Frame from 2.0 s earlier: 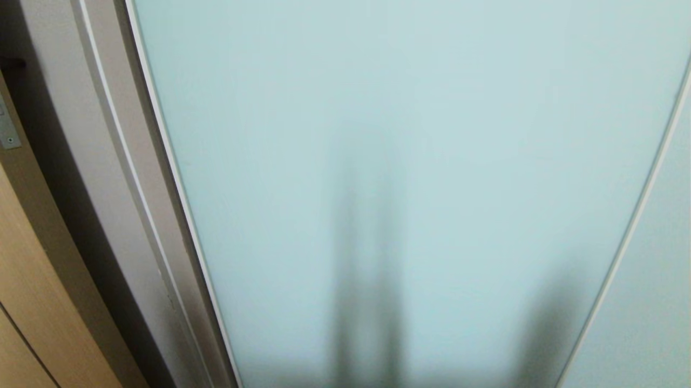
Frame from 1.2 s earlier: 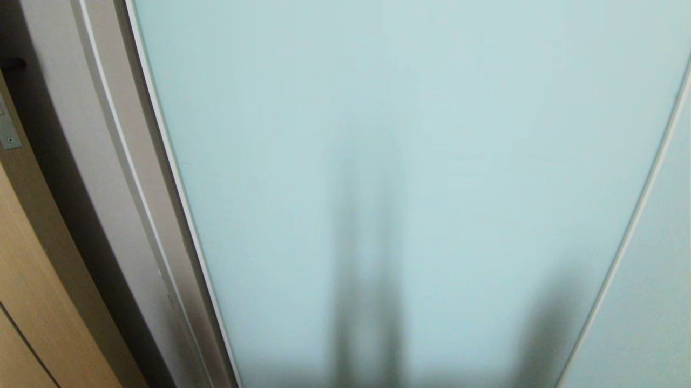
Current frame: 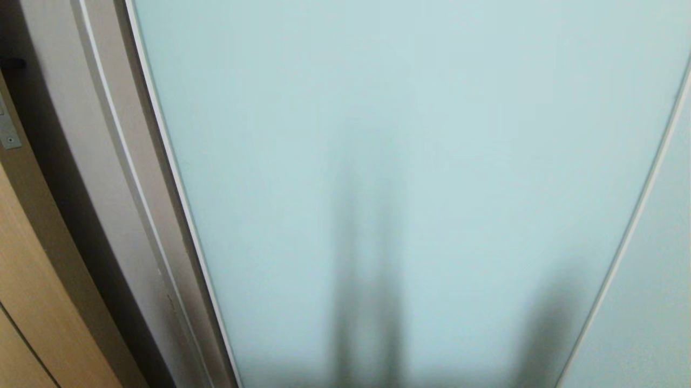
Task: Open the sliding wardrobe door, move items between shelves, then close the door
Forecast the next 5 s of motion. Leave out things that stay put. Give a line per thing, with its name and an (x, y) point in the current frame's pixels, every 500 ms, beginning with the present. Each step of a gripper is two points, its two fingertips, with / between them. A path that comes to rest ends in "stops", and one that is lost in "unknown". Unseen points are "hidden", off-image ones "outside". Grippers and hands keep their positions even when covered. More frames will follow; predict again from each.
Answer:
robot's left gripper: outside outside outside (67, 130)/(68, 130) (100, 124)/(101, 123) (116, 125)/(118, 125) (136, 132)/(137, 132) (159, 138)/(160, 138) (155, 132)/(156, 132) (148, 128)/(149, 128) (144, 129)/(145, 128)

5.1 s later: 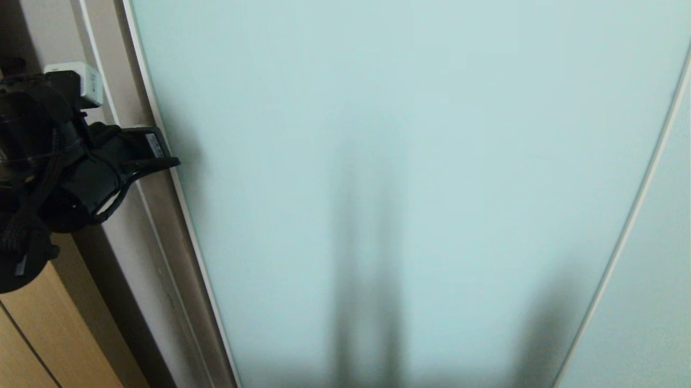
pale blue sliding wardrobe door: (407, 178) (409, 178) (421, 180) (444, 184) (471, 187) (500, 190) (529, 194) (547, 197) (566, 199) (582, 202) (596, 206)
robot's left gripper: (145, 129)/(146, 129) (156, 134)/(157, 134) (170, 143)/(171, 143) (209, 150)/(210, 150) (253, 153)/(254, 153) (296, 158)/(297, 158) (347, 163)/(348, 163) (390, 183)/(391, 183) (368, 153)/(369, 153) (196, 118)/(197, 118) outside

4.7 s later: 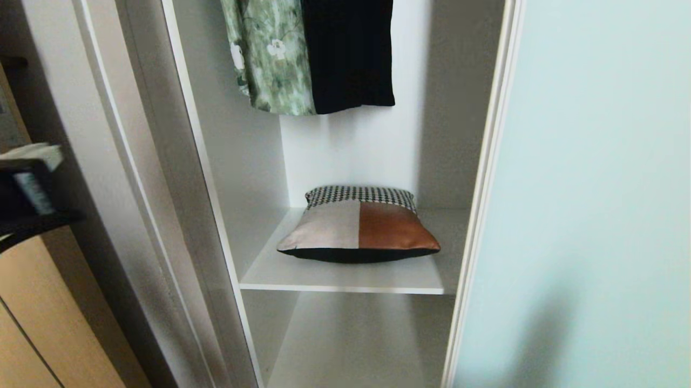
pale blue sliding wardrobe door: (591, 204) (601, 207) (609, 211) (617, 214) (623, 217) (628, 220) stops
robot's left gripper: (58, 146)/(60, 146) outside outside outside stops
robot's right gripper: outside outside outside outside outside outside outside outside outside outside (631, 227)/(630, 227)

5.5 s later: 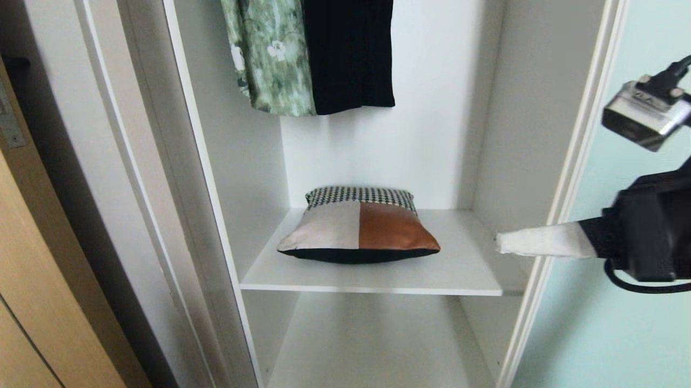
robot's left gripper: outside outside outside outside outside (54, 221)/(55, 221) (195, 220)/(195, 220) (249, 227)/(249, 227) (261, 242)/(275, 237) (265, 244)/(289, 235) (269, 241)/(296, 227)
robot's right gripper: (498, 227)/(499, 227) (424, 253)/(424, 253) (404, 262)/(405, 262) (417, 256)/(418, 257) (421, 245)/(436, 252) (416, 242)/(444, 256) (409, 240)/(442, 256) (405, 240)/(438, 257) (404, 240)/(437, 257) (408, 230)/(439, 248) (410, 228)/(440, 246)

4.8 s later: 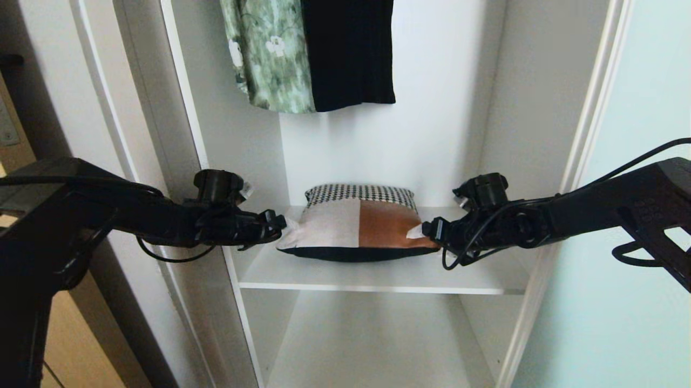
robot's left gripper: (269, 237)/(294, 223) (266, 246)/(295, 234) (275, 241)/(303, 226) (280, 244)/(307, 230) (288, 236)/(302, 230) (295, 233)/(297, 232) stops
robot's right gripper: (409, 228)/(439, 246) (414, 230)/(443, 248) (413, 225)/(440, 243) (410, 225)/(437, 242) (414, 231)/(427, 240) (422, 236)/(422, 236) (438, 235)/(441, 237) (435, 223)/(451, 235) (429, 227)/(450, 242) (423, 221)/(445, 237) (418, 221)/(441, 237)

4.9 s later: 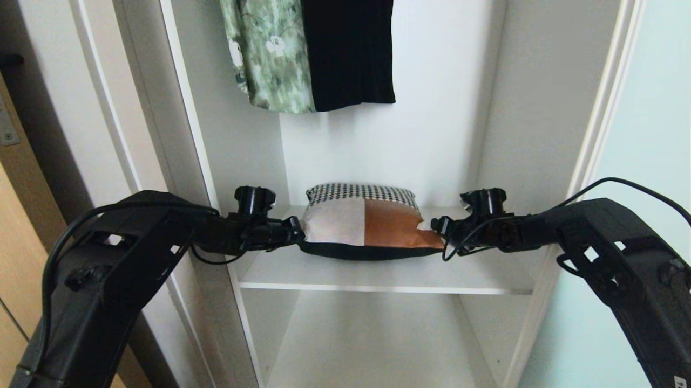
pale blue sliding wardrobe door: (635, 226) (635, 226) (635, 226) (635, 226) (635, 226) (635, 226) (635, 226) (623, 215) (609, 201) (594, 186) (584, 179)
patchwork cushion: (365, 224) (366, 224) (369, 225) (374, 228) (378, 231) (385, 247) (380, 273) (382, 287) (385, 298) (387, 306) (391, 309)
robot's left gripper: (300, 232)/(301, 231) (301, 232)/(302, 231) (303, 235)/(304, 234) (305, 236)/(306, 235) (294, 216)/(296, 215) (272, 210)/(274, 209) (253, 229)/(256, 228) (254, 234)/(256, 234) (258, 235)/(260, 234) (261, 238)/(263, 237) (263, 241)/(265, 241)
robot's right gripper: (419, 221)/(442, 237) (420, 228)/(436, 239) (428, 234)/(429, 235) (433, 235)/(434, 235) (445, 217)/(446, 218) (479, 207)/(480, 208) (496, 221)/(497, 222) (503, 225)/(504, 226) (500, 236)/(501, 237) stops

